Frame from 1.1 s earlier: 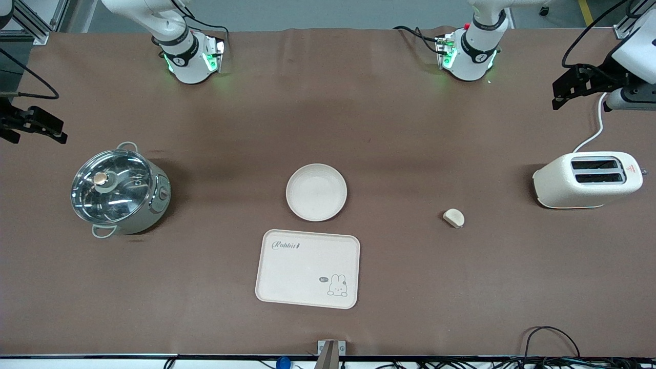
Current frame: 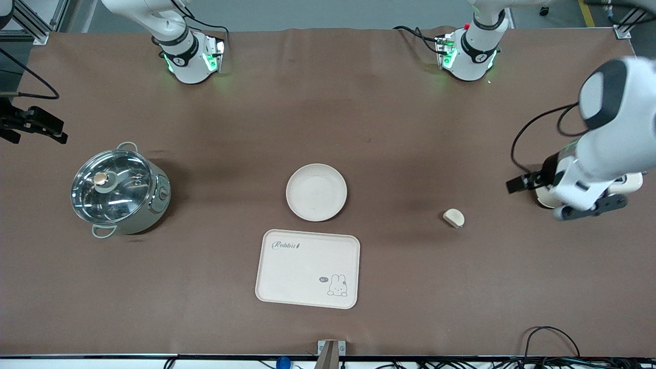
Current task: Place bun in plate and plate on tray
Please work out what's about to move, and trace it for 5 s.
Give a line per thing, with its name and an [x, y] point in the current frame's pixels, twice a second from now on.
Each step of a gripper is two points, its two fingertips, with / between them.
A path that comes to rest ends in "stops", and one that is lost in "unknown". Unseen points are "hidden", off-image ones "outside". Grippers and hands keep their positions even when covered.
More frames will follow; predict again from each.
small cream bun: [454, 217] hidden hidden [452, 217] [410, 215] hidden hidden [329, 194] [332, 206] [326, 241] [318, 264]
round cream plate: [316, 192] [316, 192] [316, 192] [316, 192] [316, 192] [316, 192] [316, 192] [316, 192] [318, 198] [313, 232] [306, 254]
robot's left gripper: [509, 191]/[542, 183] [476, 216]/[501, 203] [449, 224]/[468, 209] [444, 221]/[454, 213] [393, 212]/[398, 207] [329, 191]/[335, 185] [315, 204]/[333, 187] [370, 214]/[395, 195] [482, 196]/[517, 181] [555, 134]/[601, 128] [563, 108]/[609, 105]
robot's right gripper: [21, 140]/[65, 140] [41, 145]/[82, 144] [131, 172]/[160, 168] [189, 192]/[215, 189] [239, 196]/[264, 194] [269, 195]/[291, 193] [279, 198]/[291, 197] [285, 198]/[290, 197] [290, 198]/[291, 198] [291, 224]/[292, 224] [272, 256]/[273, 256]

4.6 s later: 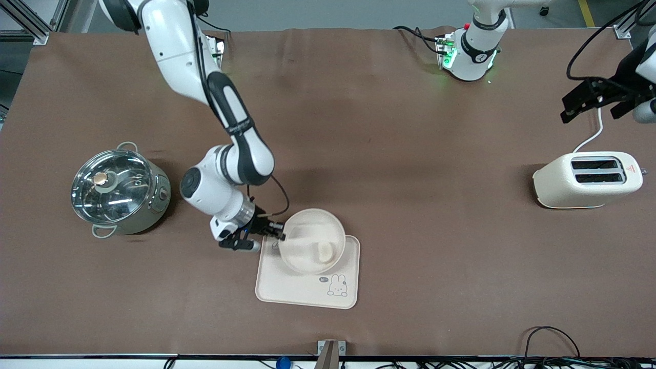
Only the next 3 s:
small cream bun: [324, 251] [316, 269] stops
round cream plate: [312, 241] [304, 258] stops
robot's left gripper: [564, 120]/[610, 116] [562, 108]/[608, 105] stops
robot's right gripper: [283, 237]/[284, 237] [272, 259]/[274, 259] [274, 259]/[276, 259] [269, 261]/[284, 264] [230, 233]/[252, 234] [106, 174]/[139, 171] [25, 114]/[67, 114]

